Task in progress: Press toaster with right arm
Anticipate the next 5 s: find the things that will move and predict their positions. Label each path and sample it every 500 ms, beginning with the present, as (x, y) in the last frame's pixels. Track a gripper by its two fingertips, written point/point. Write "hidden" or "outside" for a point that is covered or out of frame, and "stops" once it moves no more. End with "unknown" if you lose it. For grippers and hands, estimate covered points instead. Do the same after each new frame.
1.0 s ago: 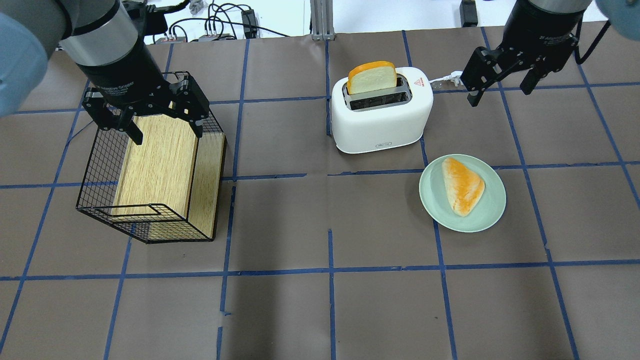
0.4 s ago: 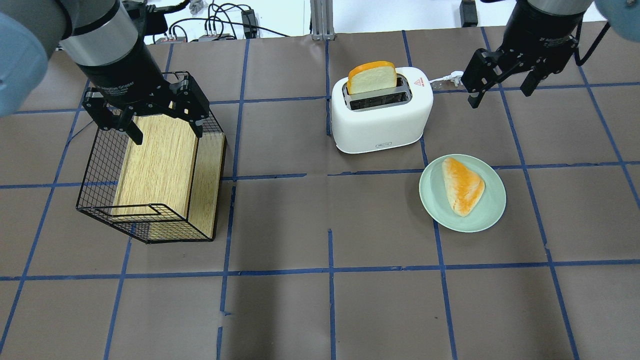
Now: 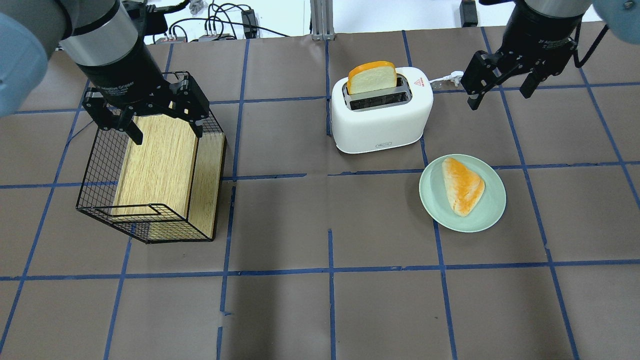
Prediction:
robot's right gripper: (473, 106)/(520, 96) (478, 78)/(512, 72) (479, 52)/(480, 52) (446, 65)/(446, 65) (440, 78)/(440, 78) (439, 82)/(439, 82) (439, 89)/(439, 89) (439, 96)/(439, 96) stops

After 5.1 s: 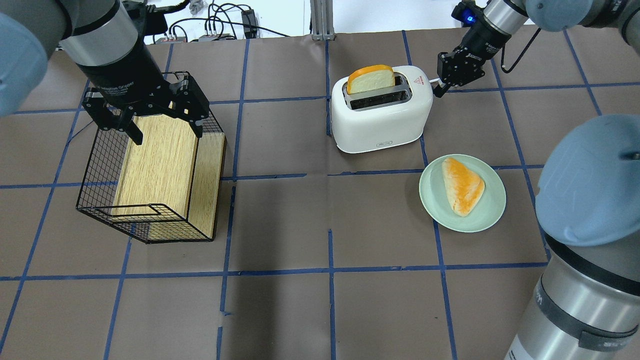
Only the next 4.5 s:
robot's right gripper: (436, 95)/(436, 95) (433, 101)/(433, 101) (432, 105)/(432, 105) (433, 101)/(433, 101) (435, 86)/(435, 86) (459, 55)/(471, 54) (476, 23)/(518, 10) (472, 25)/(517, 9) (455, 89)/(502, 76) (460, 100)/(509, 89)

